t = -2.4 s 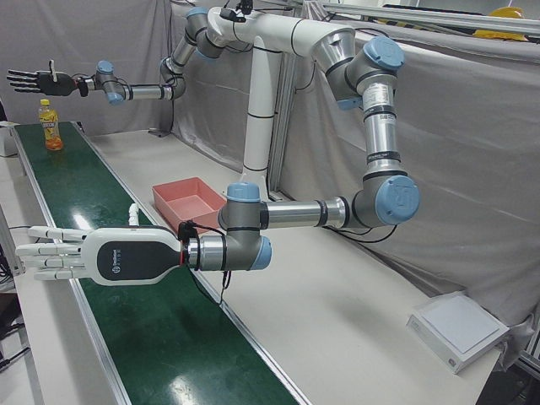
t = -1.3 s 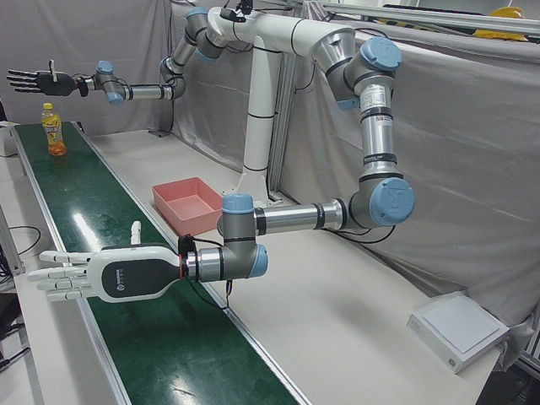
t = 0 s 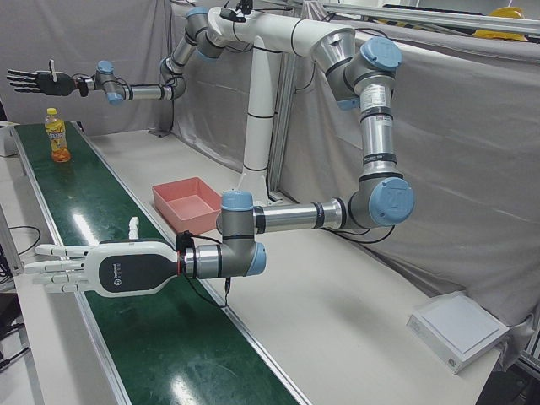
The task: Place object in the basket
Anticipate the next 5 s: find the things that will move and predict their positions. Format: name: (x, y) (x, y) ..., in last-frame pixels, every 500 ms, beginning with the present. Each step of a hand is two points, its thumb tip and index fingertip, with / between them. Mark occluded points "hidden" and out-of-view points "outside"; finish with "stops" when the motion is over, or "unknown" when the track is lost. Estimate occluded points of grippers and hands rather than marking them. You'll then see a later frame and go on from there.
yellow-capped orange drink bottle: (57, 136) (59, 139) (61, 142) (63, 145) (64, 147) (66, 150) (68, 153) (70, 156) (72, 159) (74, 162) (76, 166)
right white robot hand: (134, 219)/(36, 250) (135, 218)/(36, 249) (135, 217)/(35, 248) (135, 214)/(35, 243) (134, 211)/(35, 238) (134, 208)/(35, 233) stops

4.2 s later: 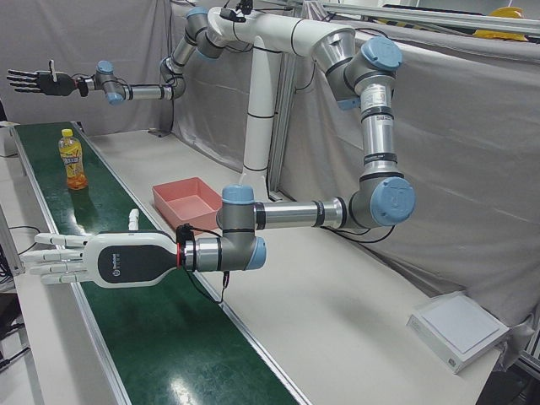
yellow-capped orange drink bottle: (73, 160) (75, 164) (77, 168) (80, 172) (82, 176) (85, 181) (88, 185) (90, 189) (92, 192) (94, 195) (95, 198)
right white robot hand: (134, 211)/(35, 238) (132, 208)/(33, 234) (131, 205)/(31, 231) (129, 201)/(29, 227) (125, 195)/(29, 217) (123, 190)/(29, 210) (122, 187)/(31, 205) (121, 184)/(30, 201) (121, 181)/(34, 197) (121, 179)/(37, 193) (120, 176)/(42, 188)

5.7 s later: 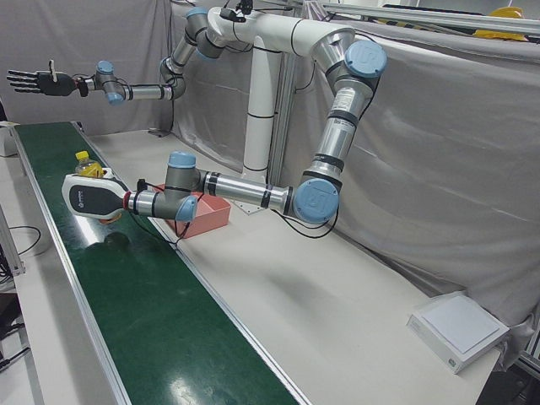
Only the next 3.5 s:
yellow-capped orange drink bottle: (96, 189) (117, 166) (136, 158) (154, 162) (172, 166) (184, 177) (192, 192) (198, 203)
right white robot hand: (106, 170)/(73, 175) (129, 147)/(98, 153) (150, 140)/(119, 146) (170, 145)/(138, 152) (190, 151)/(157, 157) (199, 151)/(162, 156) (203, 149)/(159, 151) (206, 148)/(156, 148)

